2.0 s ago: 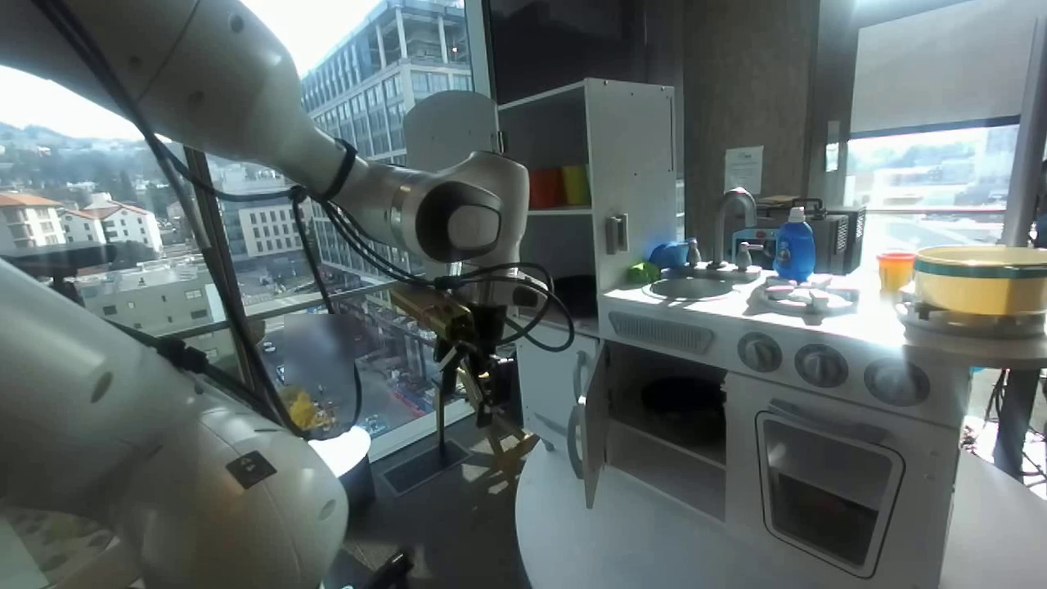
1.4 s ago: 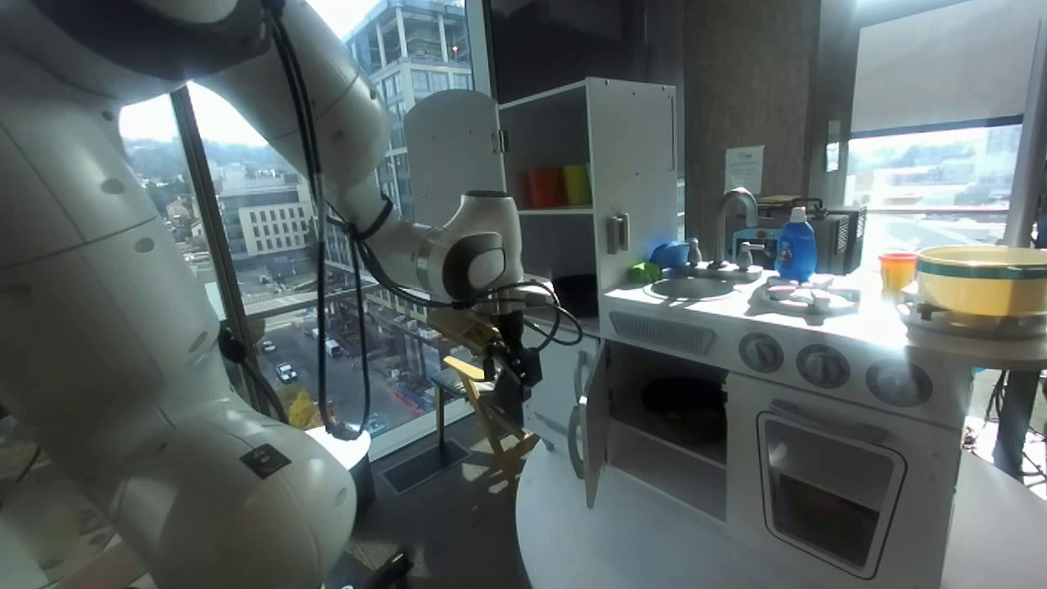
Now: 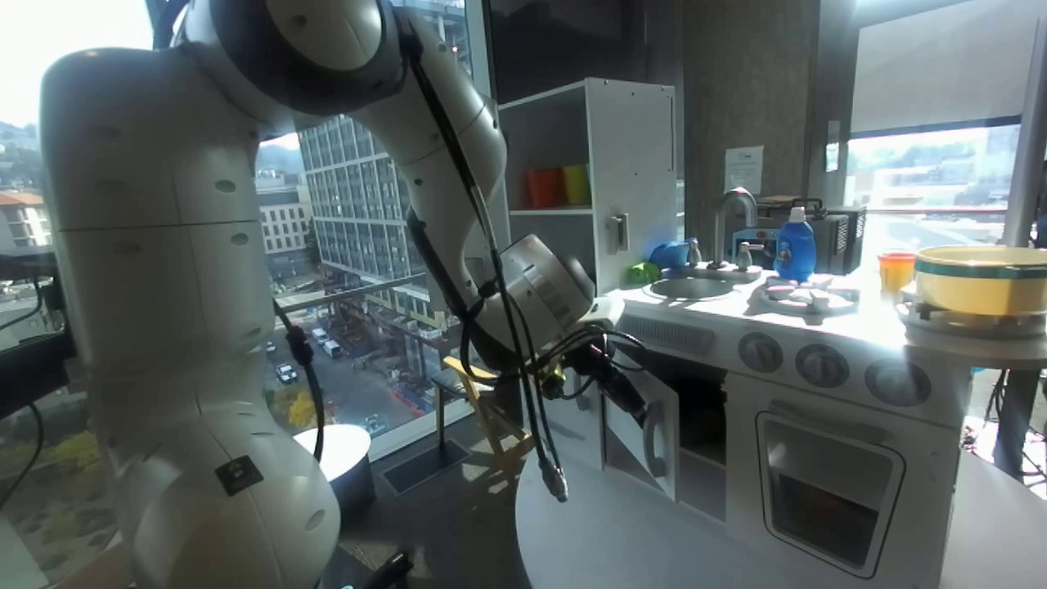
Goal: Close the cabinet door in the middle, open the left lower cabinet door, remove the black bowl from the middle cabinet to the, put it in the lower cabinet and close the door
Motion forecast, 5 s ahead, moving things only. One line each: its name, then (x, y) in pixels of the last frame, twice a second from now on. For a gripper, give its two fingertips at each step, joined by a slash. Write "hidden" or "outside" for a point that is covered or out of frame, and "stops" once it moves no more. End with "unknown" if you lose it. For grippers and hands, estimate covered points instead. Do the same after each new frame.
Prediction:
white cabinet door with grey handle: (641, 422) (657, 414) (664, 407) stops
gripper: (646, 423)/(623, 403) (653, 430)/(636, 402) (648, 411)/(631, 380) (616, 400)/(590, 377) (573, 359)/(541, 344) (566, 383)/(533, 373) (583, 376)/(549, 367) (583, 368)/(548, 362) (590, 371)/(555, 366) (580, 375)/(545, 368) (542, 406)/(505, 396)

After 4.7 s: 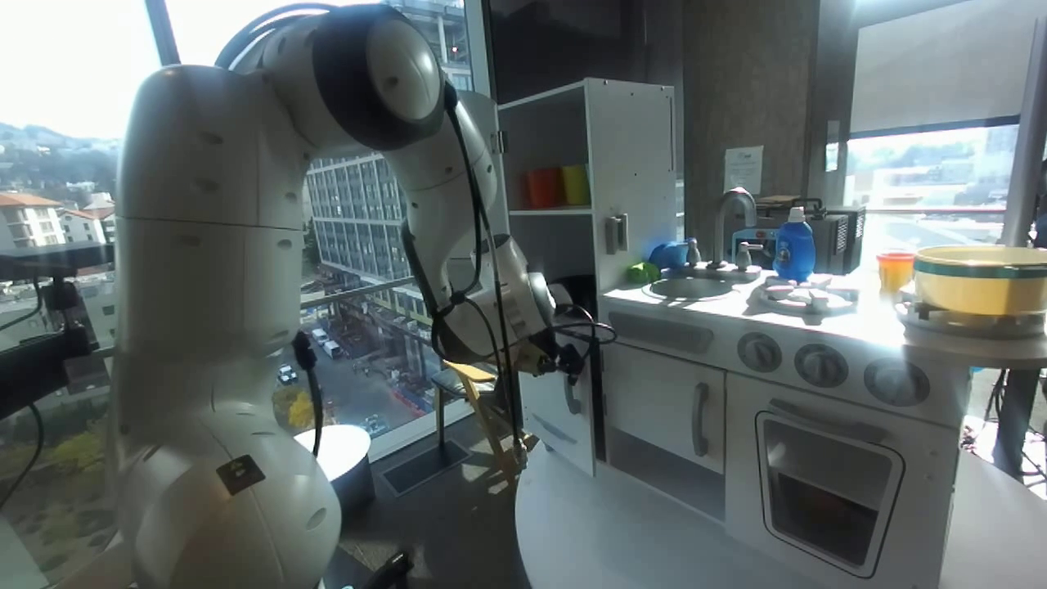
white toy fridge door with grey handle: (555, 398) (533, 403) (510, 405) (490, 402) (475, 394) (467, 385) (469, 377) stops
gripper: (572, 381)/(537, 374) (536, 416)/(499, 407) (569, 383)/(528, 384) (582, 345)/(543, 346) (544, 336)/(517, 326) (511, 337)/(501, 318) (510, 332)/(512, 305) (539, 313)/(545, 280) (570, 321)/(575, 286) (570, 303)/(573, 268) (547, 306)/(550, 274)

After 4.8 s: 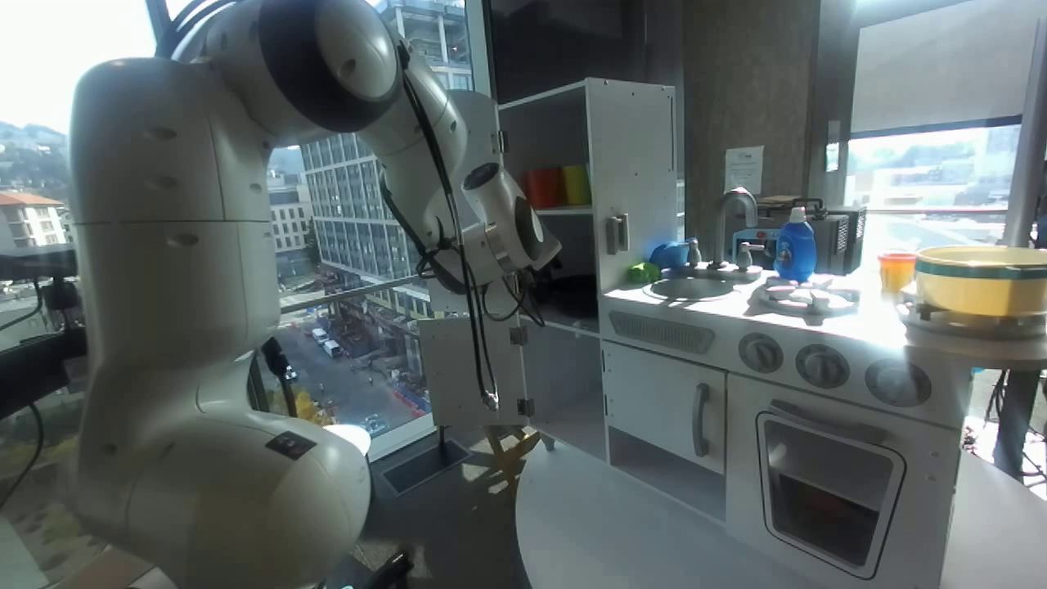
gripper: (555, 302)/(558, 269) (543, 309)/(545, 287) (545, 306)/(546, 302) (547, 307)/(547, 302) (551, 301)/(552, 294) (551, 308)/(554, 282) (558, 311)/(563, 281) (564, 314)/(569, 288) (567, 310)/(569, 300) stops

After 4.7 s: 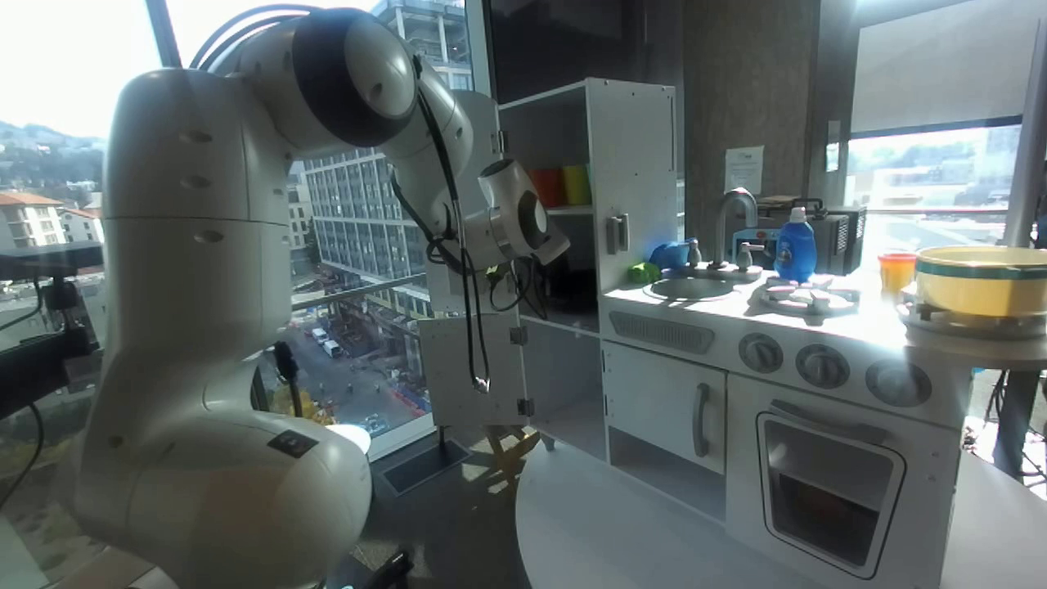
black bowl: (574, 291) (570, 293) (558, 300) (547, 308) (532, 318) (501, 351) (489, 386) (508, 401) (538, 407) (562, 412) (571, 414)
gripper: (569, 304)/(570, 300) (571, 303)/(571, 299) (563, 307)/(563, 304) (561, 312)/(561, 308) (533, 325)/(533, 321) (500, 363)/(500, 359) (489, 400)/(489, 396) (507, 416)/(507, 412) (536, 422)/(537, 418) (553, 425)/(554, 421) (563, 431)/(564, 427)

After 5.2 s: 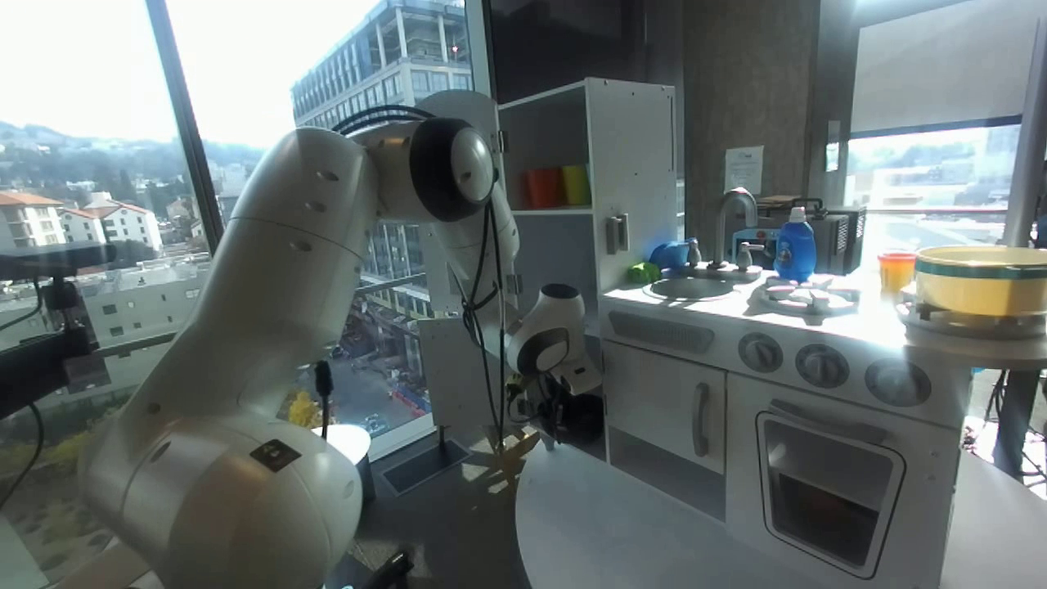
gripper: (565, 434)/(566, 430) (569, 431)/(572, 420) (565, 422)/(568, 396) (512, 385)/(507, 360) (458, 345)/(444, 323) (426, 346)/(410, 326) (446, 335)/(437, 316) (455, 332)/(450, 313) (451, 331)/(448, 312) (452, 341)/(448, 324) (468, 351)/(461, 338)

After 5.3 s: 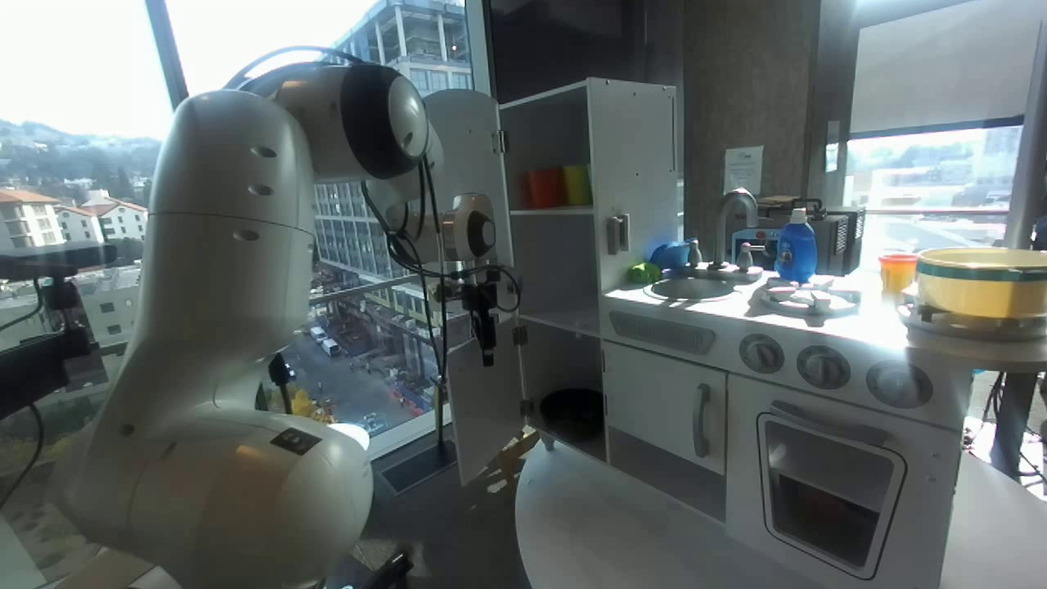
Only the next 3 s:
white toy fridge door with grey handle: (486, 401) (508, 403) (530, 405) (541, 403) (552, 398) (560, 393) (560, 393)
gripper: (489, 365)/(480, 354) (529, 359)/(513, 358) (544, 352)/(522, 357) (557, 348)/(530, 353) (567, 336)/(538, 339) (606, 245)/(577, 249) (593, 250)/(559, 251)

